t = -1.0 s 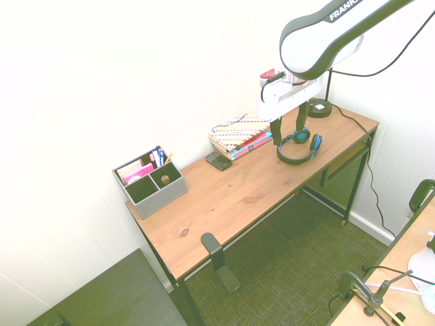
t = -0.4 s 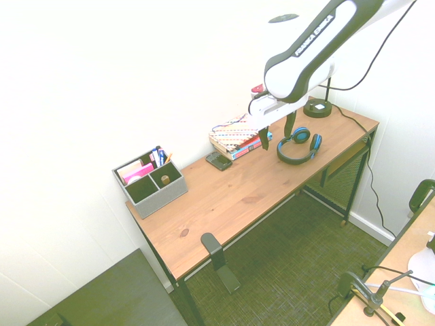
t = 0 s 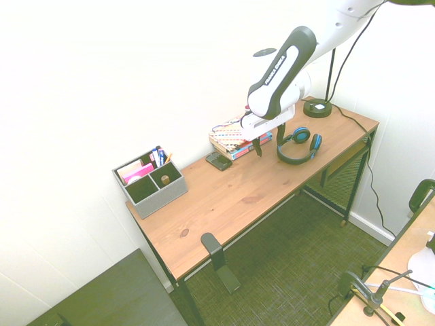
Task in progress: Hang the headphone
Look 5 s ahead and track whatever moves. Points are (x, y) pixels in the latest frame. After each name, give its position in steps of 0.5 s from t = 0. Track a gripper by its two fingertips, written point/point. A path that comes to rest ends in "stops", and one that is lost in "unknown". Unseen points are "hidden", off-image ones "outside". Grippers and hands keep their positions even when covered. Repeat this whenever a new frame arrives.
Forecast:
black and blue headphones: (300, 145) (300, 145) (300, 145) (300, 145) (298, 146) (298, 141) (301, 135) (281, 191) (267, 236) (257, 268) (247, 272)
robot gripper: (260, 156)/(279, 145) (266, 161)/(285, 150) (267, 163)/(285, 152) (270, 162)/(284, 154) (275, 160)/(282, 156) (280, 156)/(284, 154) (280, 150)/(284, 147) (255, 211)/(260, 207) (238, 258)/(243, 254) (228, 286)/(233, 282) (220, 288)/(226, 283)

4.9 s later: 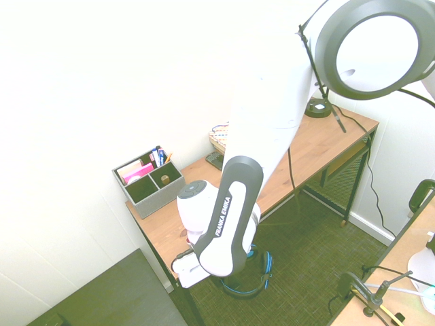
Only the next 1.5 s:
black and blue headphones: (247, 271) (246, 278) (233, 289) (233, 292)
robot gripper: (220, 287)/(226, 283) (215, 289)/(230, 280) (211, 270)/(233, 256) (242, 206)/(263, 190)

